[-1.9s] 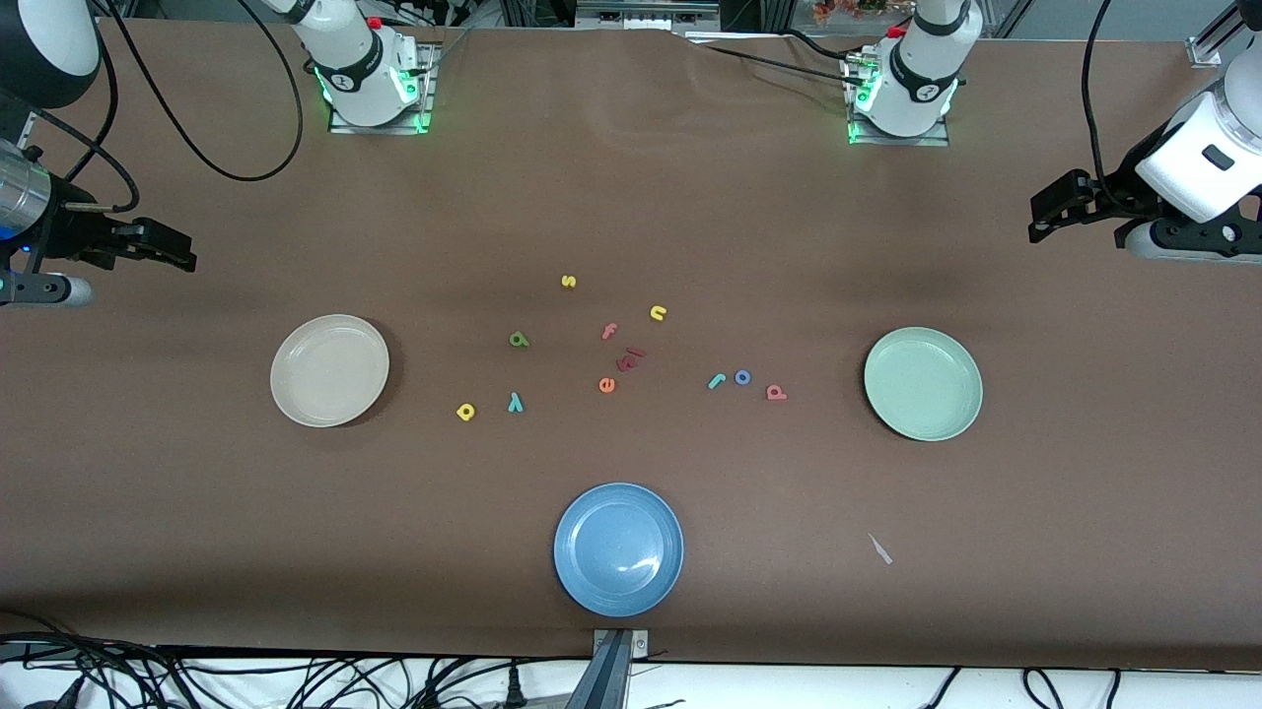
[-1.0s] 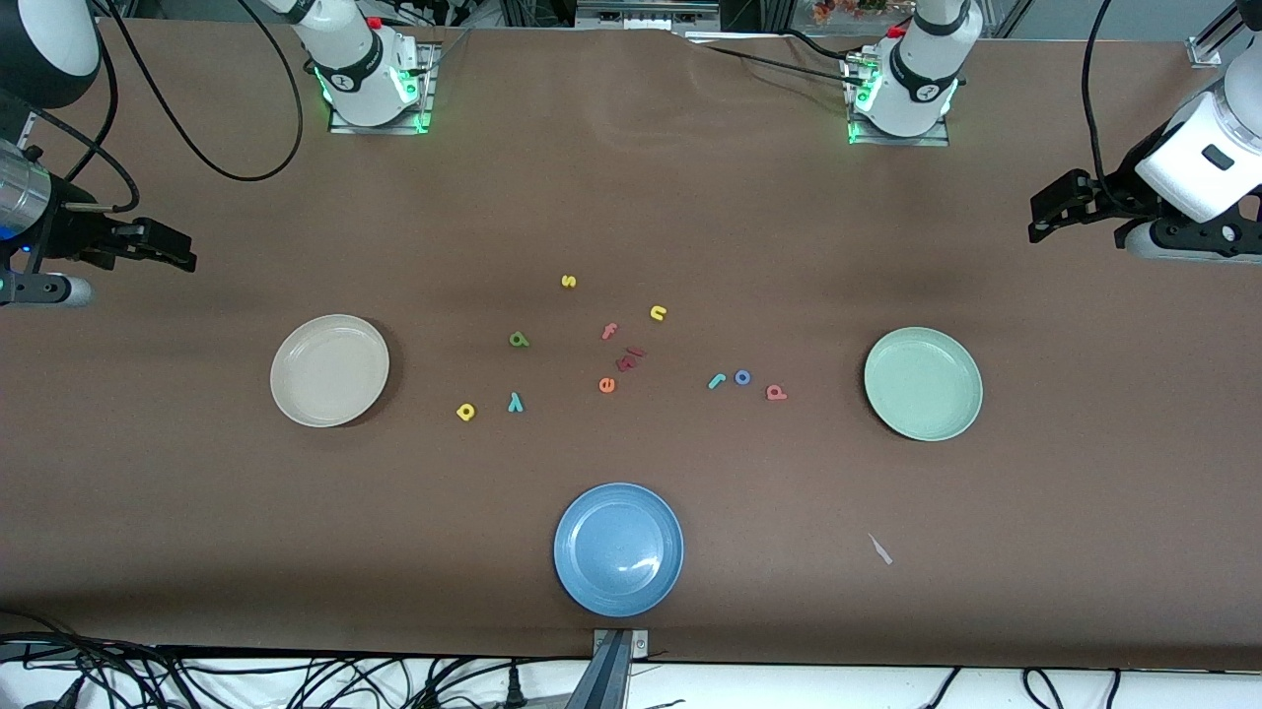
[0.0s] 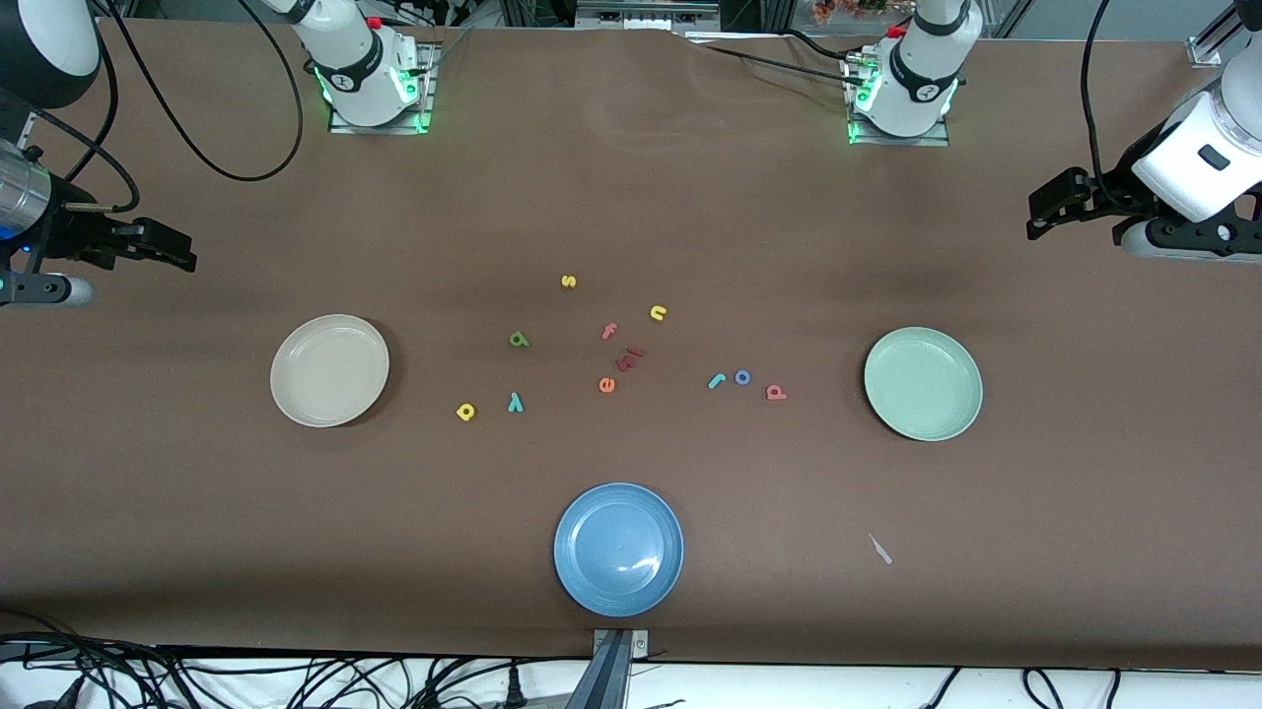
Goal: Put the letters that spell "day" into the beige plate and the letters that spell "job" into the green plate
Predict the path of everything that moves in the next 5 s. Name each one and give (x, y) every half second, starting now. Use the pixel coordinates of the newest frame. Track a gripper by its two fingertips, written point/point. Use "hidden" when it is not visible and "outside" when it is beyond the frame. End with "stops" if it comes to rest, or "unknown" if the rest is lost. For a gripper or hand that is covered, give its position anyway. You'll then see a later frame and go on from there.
robot's left gripper: (1031, 232)/(1110, 236) (1026, 235)/(1103, 240) (947, 269)/(1019, 281) (854, 329)/(921, 332) (777, 367)/(831, 344) (757, 403)/(793, 366) (759, 401)/(780, 377) (761, 412)/(780, 388) (762, 411)/(781, 387) (765, 405)/(783, 383) (775, 392)/(778, 387)
robot's right gripper: (118, 263)/(191, 265) (129, 267)/(201, 268) (230, 297)/(295, 290) (355, 371)/(414, 363) (428, 395)/(483, 380) (443, 413)/(491, 387) (442, 427)/(485, 394) (440, 434)/(477, 402) (449, 430)/(479, 404) (458, 425)/(476, 409) (462, 422)/(474, 412)

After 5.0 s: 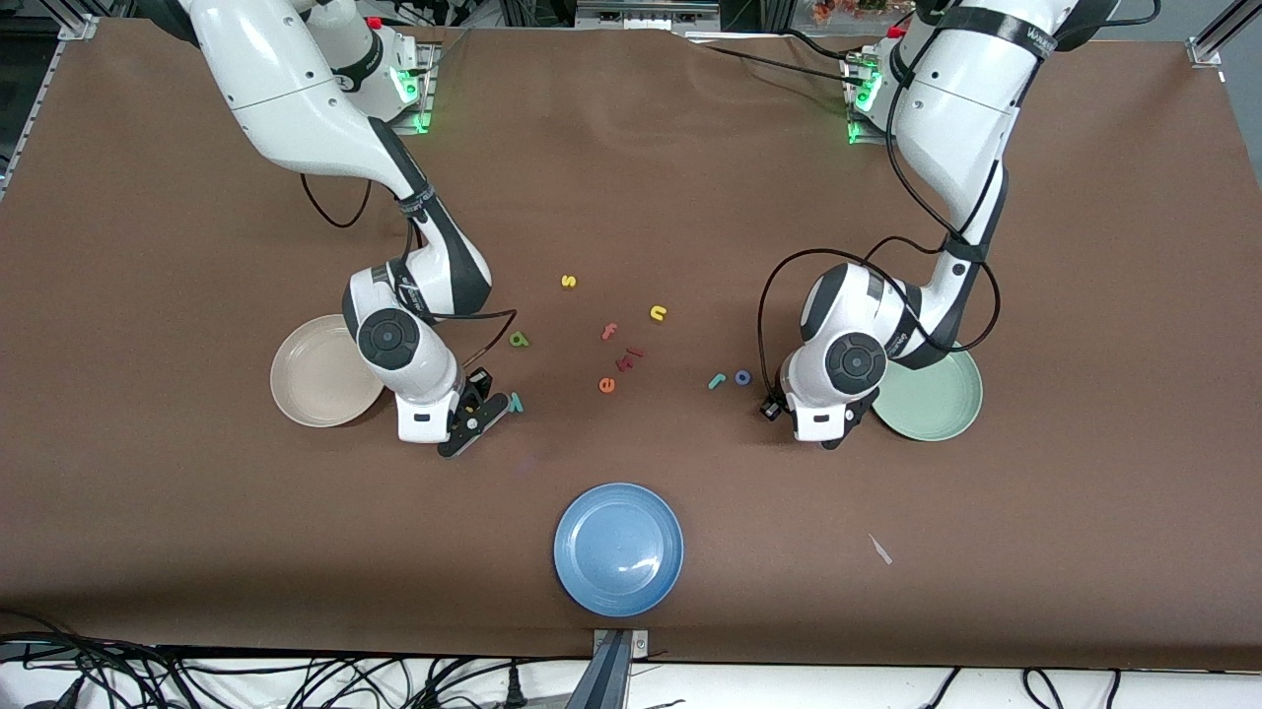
robot's left gripper: (774, 392)/(778, 387) (834, 394)/(838, 390) (921, 390)/(926, 387) (894, 395)/(927, 382) (798, 389)/(841, 359) (739, 393)/(767, 358) (732, 389)/(751, 363) (735, 388)/(753, 364) (739, 384)/(748, 373) (755, 386)/(764, 374) (850, 381)/(863, 372)
robot's right gripper: (462, 422)/(474, 412) (428, 408)/(442, 399) (353, 377)/(368, 370) (337, 370)/(360, 361) (366, 361)/(420, 347) (451, 342)/(502, 328) (486, 342)/(531, 323) (495, 350)/(532, 333) (505, 353)/(534, 339) (512, 352)/(530, 343) (504, 353)/(517, 347)

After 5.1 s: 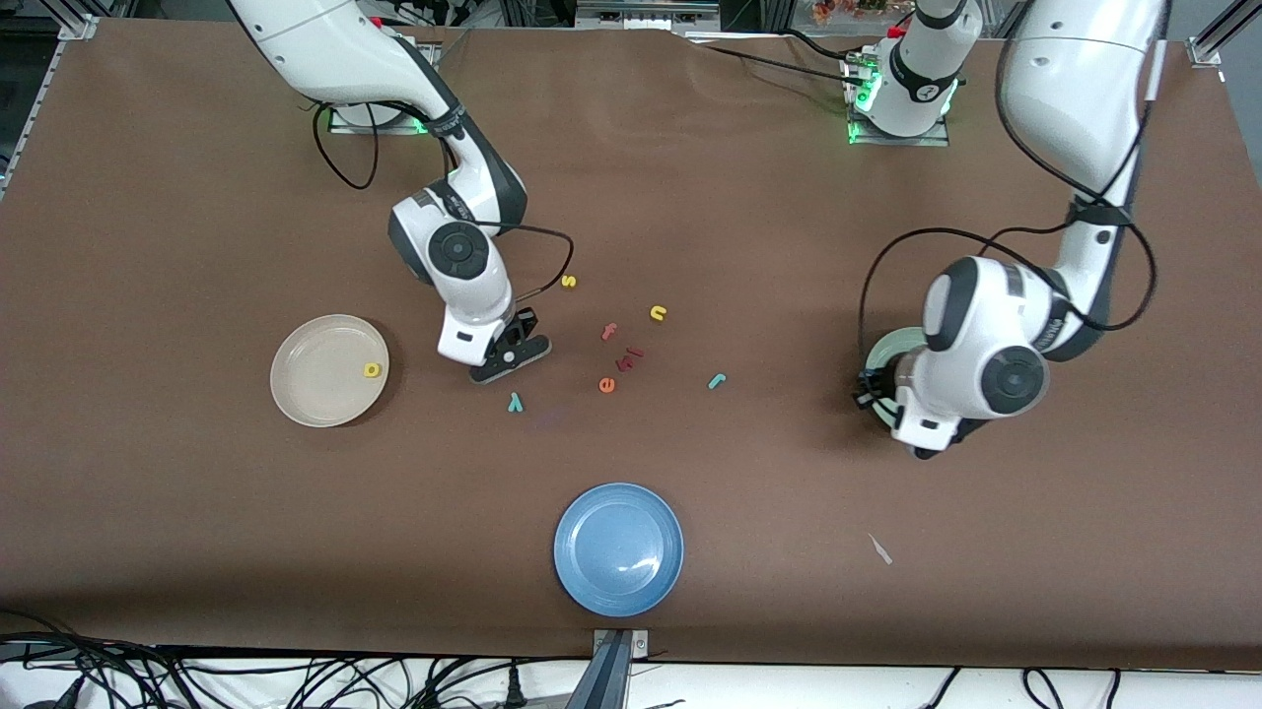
robot's left gripper: (862, 382)/(876, 374) (942, 376)/(956, 371) (894, 383)/(938, 366) (770, 372)/(811, 339) (712, 383)/(741, 347) (698, 395)/(723, 362) (703, 394)/(726, 365) (707, 389)/(718, 375) (720, 387)/(733, 373) (798, 378)/(814, 366) (897, 390)/(915, 382)
robot's right gripper: (497, 355)/(510, 349) (389, 371)/(403, 365) (335, 366)/(350, 358) (350, 370)/(391, 353) (424, 371)/(476, 372) (481, 380)/(529, 393) (484, 389)/(533, 394) (490, 398)/(532, 400) (498, 401)/(530, 401) (510, 402)/(520, 402) (485, 403)/(494, 402)

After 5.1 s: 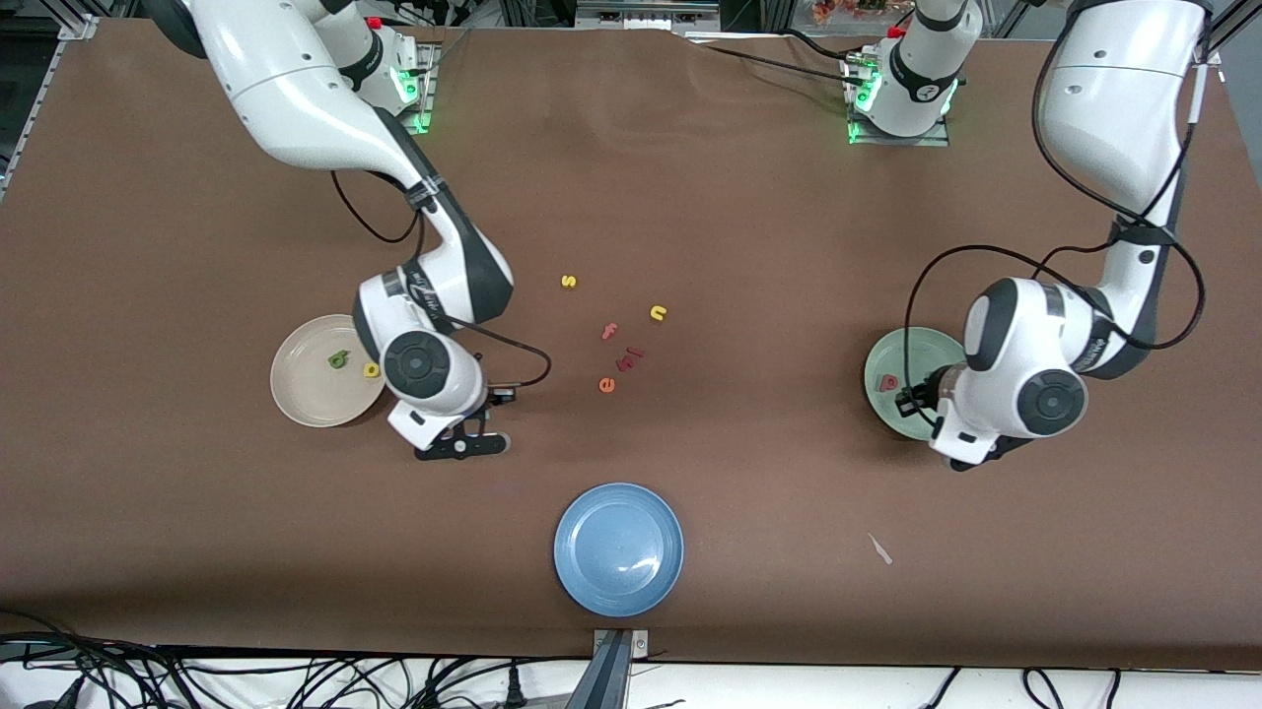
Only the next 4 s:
robot's left gripper: (905, 391)/(924, 382) (910, 388)/(929, 381) (909, 388)/(950, 377) (915, 388)/(968, 374) (950, 334)/(1017, 322) (1027, 264)/(1109, 274) (1043, 251)/(1127, 260) (1042, 239)/(1121, 248) (1044, 238)/(1123, 246)
robot's right gripper: (477, 403)/(485, 402) (399, 376)/(407, 373) (327, 348)/(337, 344) (305, 350)/(354, 334) (304, 322)/(366, 312) (240, 258)/(318, 250) (114, 226)/(195, 232) (107, 227)/(185, 234) (123, 231)/(200, 238)

